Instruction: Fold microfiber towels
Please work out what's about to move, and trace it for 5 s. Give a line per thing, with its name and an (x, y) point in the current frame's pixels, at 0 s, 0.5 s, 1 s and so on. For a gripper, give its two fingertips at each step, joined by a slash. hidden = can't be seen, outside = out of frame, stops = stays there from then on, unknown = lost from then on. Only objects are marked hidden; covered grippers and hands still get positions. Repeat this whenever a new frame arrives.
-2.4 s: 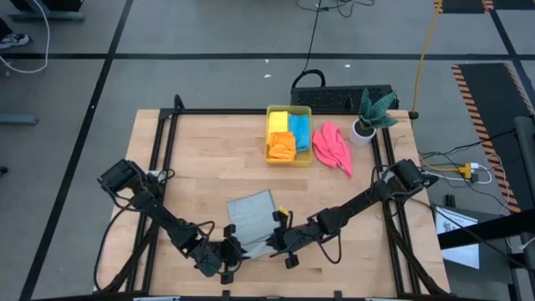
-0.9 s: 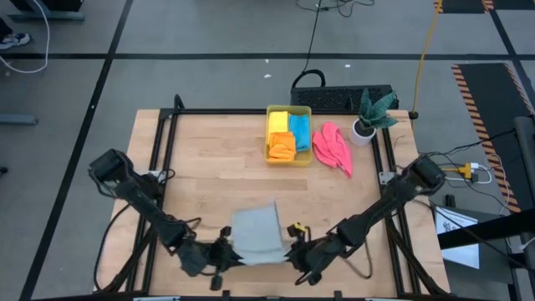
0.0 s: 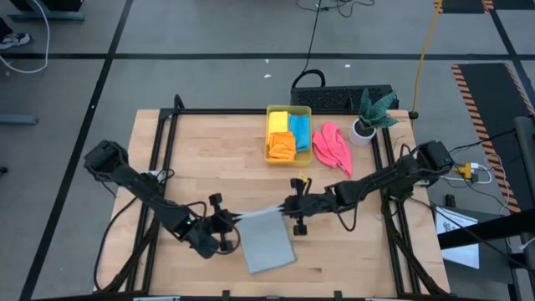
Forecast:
robot's left gripper: (242, 217)/(242, 218) (245, 237)/(245, 239) (242, 244)/(242, 247) (250, 239)/(249, 247) (244, 226)/(244, 231) (243, 224)/(244, 230) (239, 229)/(240, 234) (241, 227)/(242, 232) (250, 225)/(251, 230) stops
robot's right gripper: (279, 210)/(279, 209) (284, 230)/(284, 229) (286, 234)/(285, 233) (289, 247)/(284, 236) (285, 239)/(282, 230) (283, 239)/(279, 226) (276, 252)/(270, 237) (265, 250)/(260, 235) (266, 247)/(263, 239) (269, 257)/(262, 243) (264, 248)/(262, 241)

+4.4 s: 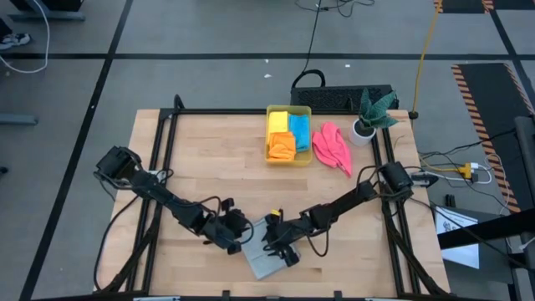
gray microfiber towel: (268, 246) (264, 245) (261, 243) (262, 250) (271, 258) (273, 248) (276, 249) (277, 247) (273, 232) stops
robot's right gripper: (268, 255)/(263, 242) (265, 250)/(261, 241) (264, 245)/(264, 244) (267, 244)/(266, 243) (265, 232)/(265, 231) (268, 241)/(268, 240) (271, 239)/(271, 238) (270, 233)/(270, 233) (268, 225)/(267, 220) (271, 232)/(268, 223) (277, 235)/(276, 227)

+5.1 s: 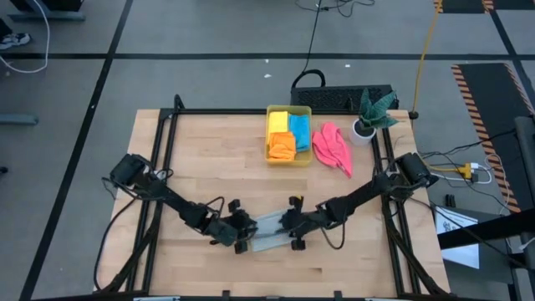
gray microfiber towel: (273, 231) (272, 231) (271, 231) (271, 231) (271, 232) (270, 232) (269, 234) (271, 237) stops
robot's left gripper: (256, 224)/(257, 229) (255, 223)/(256, 228) (251, 227)/(252, 232) (255, 227)/(255, 232) (266, 216)/(266, 221) (280, 223)/(279, 228) (280, 217)/(278, 231) (282, 228)/(279, 238) (282, 229)/(281, 230) (279, 236)/(278, 237) (281, 232)/(280, 234)
robot's right gripper: (280, 230)/(279, 224) (280, 235)/(279, 229) (282, 228)/(282, 222) (277, 228)/(276, 215) (285, 224)/(284, 214) (284, 220)/(284, 218) (285, 223)/(284, 221) (284, 224)/(283, 222) (290, 224)/(288, 211) (301, 231)/(299, 218) (287, 242)/(285, 229)

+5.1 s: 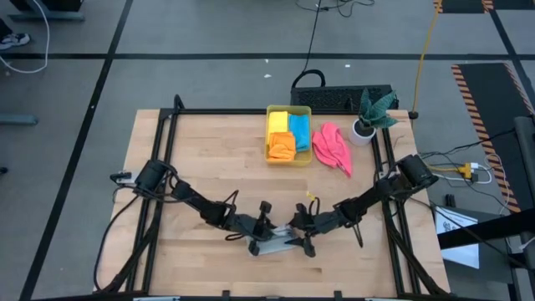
gray microfiber towel: (272, 240) (275, 239) (280, 199) (283, 133) (293, 132) (293, 133) (292, 119) (290, 130) (290, 135) (290, 139) (291, 146)
robot's left gripper: (281, 231)/(281, 232) (282, 228)/(281, 232) (262, 206)/(262, 220) (247, 208)/(250, 221) (245, 211)/(247, 224) (245, 211)/(248, 224) (246, 211)/(249, 224) (246, 211)/(249, 224) (251, 189)/(256, 201) (249, 161)/(257, 170) (256, 155)/(263, 164)
robot's right gripper: (284, 243)/(283, 230) (284, 234)/(284, 232) (290, 220)/(290, 219) (295, 137)/(295, 136) (299, 132)/(299, 131) (298, 140)/(299, 139) (306, 97)/(307, 96) (297, 139)/(298, 138) (293, 150)/(294, 149) (292, 154)/(293, 152) (290, 164)/(292, 158)

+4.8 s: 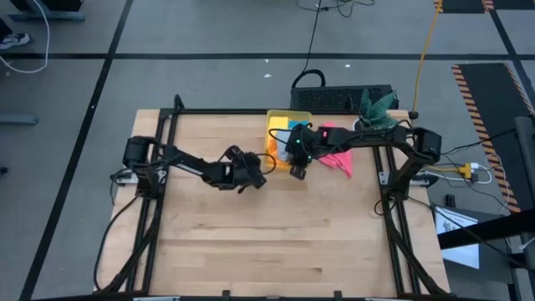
folded orange towel: (281, 151) (283, 153) (283, 154) (285, 158) stops
robot's left gripper: (252, 155)/(260, 164) (259, 158)/(265, 167) (264, 161)/(270, 170) (272, 166)/(277, 176) (270, 165)/(275, 175) (271, 168)/(276, 178) (274, 173)/(279, 184) (277, 174)/(280, 184) (279, 179)/(282, 190) stops
robot's right gripper: (289, 163)/(290, 159) (295, 172)/(298, 162) (289, 160)/(289, 158) (292, 162)/(292, 162) (286, 155)/(289, 150) (288, 147)/(289, 146) (287, 147)/(290, 143) (289, 143)/(292, 140) (291, 142)/(296, 137) (295, 165)/(296, 162) (297, 167)/(297, 166)

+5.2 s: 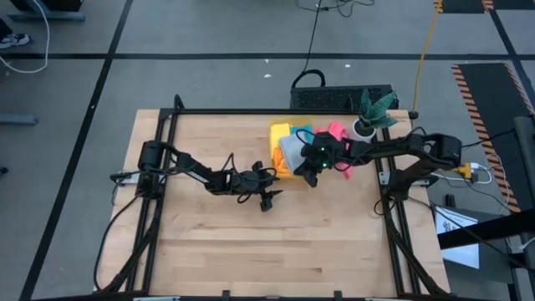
pink microfiber towel: (334, 148) (334, 148) (334, 148) (334, 148) (333, 148) (333, 147) (333, 147) (331, 177) (319, 205) (304, 208) (301, 211)
robot's left gripper: (279, 179)/(282, 190) (282, 180)/(285, 191) (282, 187)/(284, 199) (270, 187)/(272, 200) (268, 186)/(271, 199) (268, 186)/(271, 199) (268, 186)/(271, 199) (268, 190)/(270, 203) (272, 205)/(272, 219) (272, 209)/(271, 222) (276, 217)/(273, 229)
robot's right gripper: (293, 173)/(294, 172) (287, 152)/(290, 148) (289, 152)/(291, 149) (304, 157)/(308, 150) (334, 178)/(338, 175) (346, 172)/(349, 170) (342, 172)/(343, 172) (329, 206)/(329, 206) (307, 230)/(307, 230) (287, 216)/(287, 216) (289, 238)/(287, 231)

